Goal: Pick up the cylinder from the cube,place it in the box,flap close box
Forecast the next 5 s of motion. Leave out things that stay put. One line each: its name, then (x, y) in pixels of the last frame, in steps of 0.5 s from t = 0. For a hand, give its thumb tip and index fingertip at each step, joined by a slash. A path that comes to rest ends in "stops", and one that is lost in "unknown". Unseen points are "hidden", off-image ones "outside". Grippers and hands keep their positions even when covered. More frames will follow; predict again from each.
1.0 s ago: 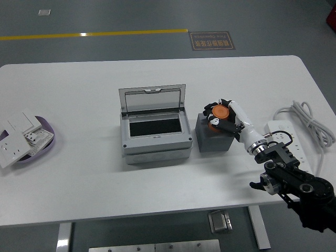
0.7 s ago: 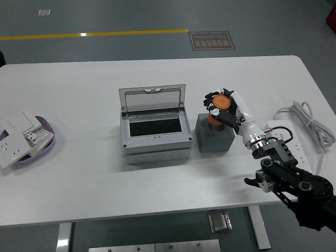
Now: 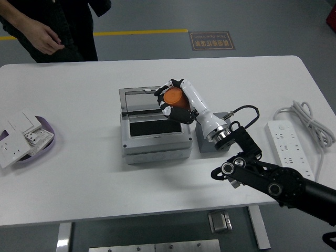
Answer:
orange cylinder: (177, 100) (164, 111) (158, 121) (152, 125) hidden (150, 127) (150, 127) hidden (150, 127) stops
transparent box flap: (153, 99) (153, 99) (153, 99) (154, 100) (155, 100) (154, 102) (153, 102) (155, 120) (156, 125) stops
white and black robot hand: (160, 103)/(155, 94) (151, 119)/(145, 110) (146, 131)/(139, 122) (138, 137)/(136, 120) (129, 133)/(130, 106) (137, 100)/(142, 76) (146, 101)/(150, 80) (140, 129)/(141, 109) (153, 110)/(154, 93) (182, 83)/(183, 69) (191, 93)/(192, 80)
human hand on the left: (60, 43)/(64, 47) (104, 71)/(107, 76) (133, 88)/(120, 110) (134, 88)/(122, 112) (134, 88)/(122, 112) (134, 89)/(122, 112) (133, 89)/(122, 112) (137, 94)/(124, 117) (69, 51)/(64, 68) outside outside
human hand on the right: outside outside (174, 84)/(194, 101) (171, 86)/(190, 109) (170, 87)/(189, 110) (169, 88)/(189, 112) (169, 87)/(189, 112) (171, 93)/(192, 111) (120, 71)/(131, 80) (0, 55)/(4, 61) outside

